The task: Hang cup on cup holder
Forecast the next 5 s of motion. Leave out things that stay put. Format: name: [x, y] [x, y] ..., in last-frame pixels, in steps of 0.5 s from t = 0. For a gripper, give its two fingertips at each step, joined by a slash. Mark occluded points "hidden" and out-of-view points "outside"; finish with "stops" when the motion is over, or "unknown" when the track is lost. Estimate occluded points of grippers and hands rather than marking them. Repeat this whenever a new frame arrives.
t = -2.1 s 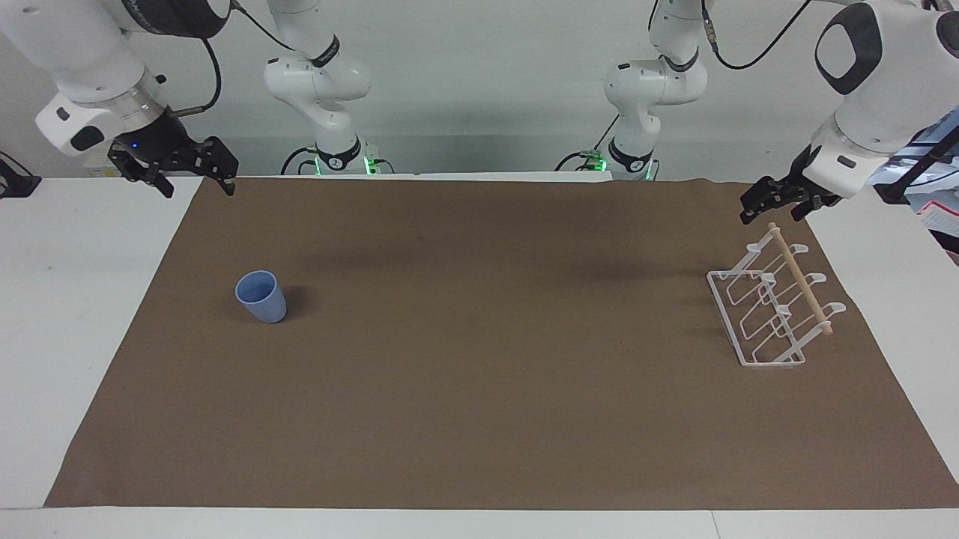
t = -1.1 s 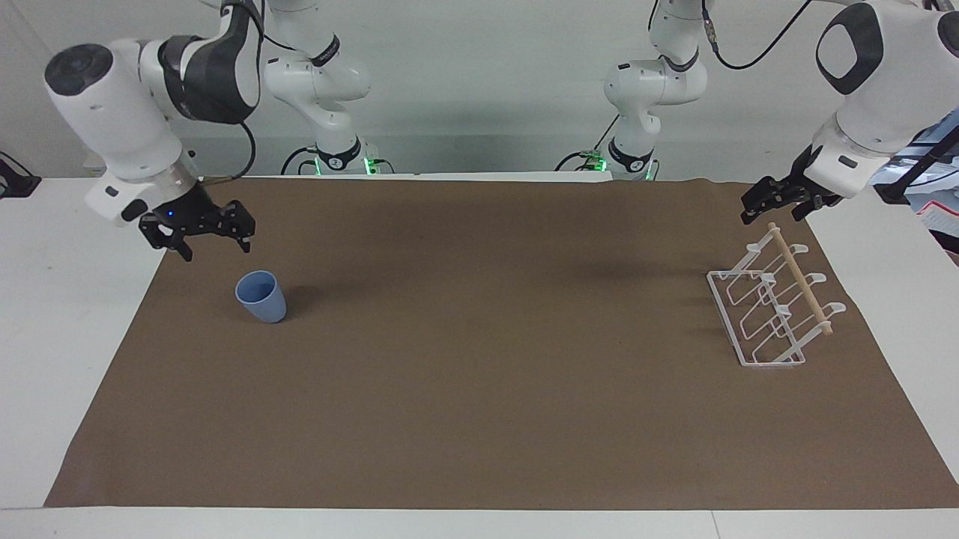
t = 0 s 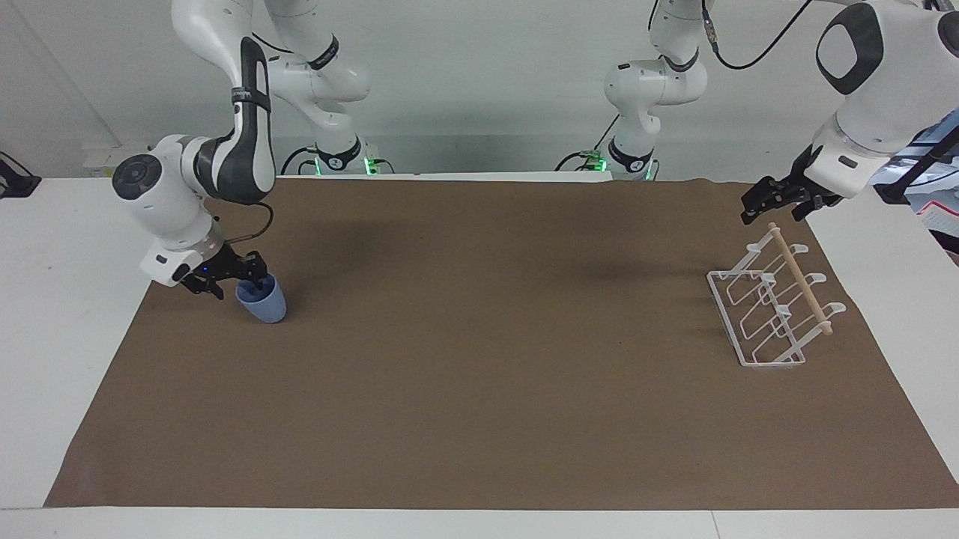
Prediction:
blue cup: [261, 296] [265, 293] [306, 265] [379, 232] [450, 214] [502, 204] [514, 201] [520, 200] [526, 204] [532, 208] [536, 211]
robot's left gripper: [748, 219]/[796, 215] [748, 219]/[796, 215] [748, 219]/[796, 215] [750, 219]/[797, 215] [725, 237]/[749, 212] [650, 227]/[657, 191] [602, 221]/[597, 180] [576, 227]/[570, 186] [552, 230]/[548, 190] [541, 229]/[539, 197] [539, 230]/[537, 197]
robot's right gripper: [224, 296]/[261, 287] [248, 297]/[251, 296] [282, 274]/[283, 273] [363, 241]/[364, 239] [442, 214]/[442, 213] [496, 208]/[497, 208] [500, 207]/[500, 206] [504, 204]/[505, 203] [512, 208]/[513, 207] stops

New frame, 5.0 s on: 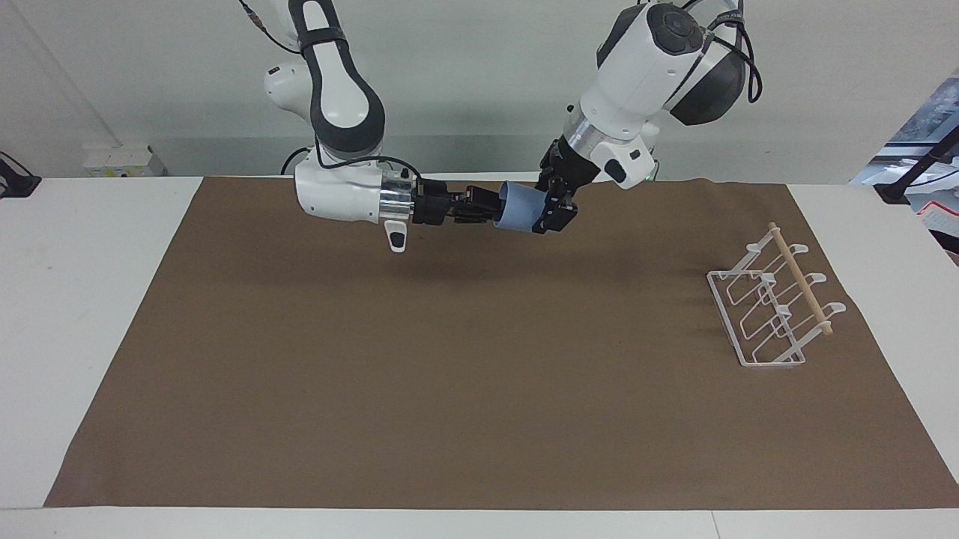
blue cup: [530, 208] [589, 239] [710, 267] [782, 276] [818, 277] [813, 292] [807, 301] [791, 312] [763, 325] stops
robot's left gripper: [539, 229]/[537, 197] [604, 259]/[597, 227] [733, 284]/[725, 250] [794, 296]/[789, 259] [824, 297]/[820, 258] [817, 313]/[816, 274] [813, 322]/[809, 284] [813, 329]/[807, 285] [844, 319]/[833, 269] [850, 274]/[866, 225] [781, 244]/[820, 219]
robot's right gripper: [515, 213]/[520, 208] [416, 244]/[445, 223] [285, 246]/[333, 235] [189, 189]/[244, 187] [190, 183]/[245, 181] stops

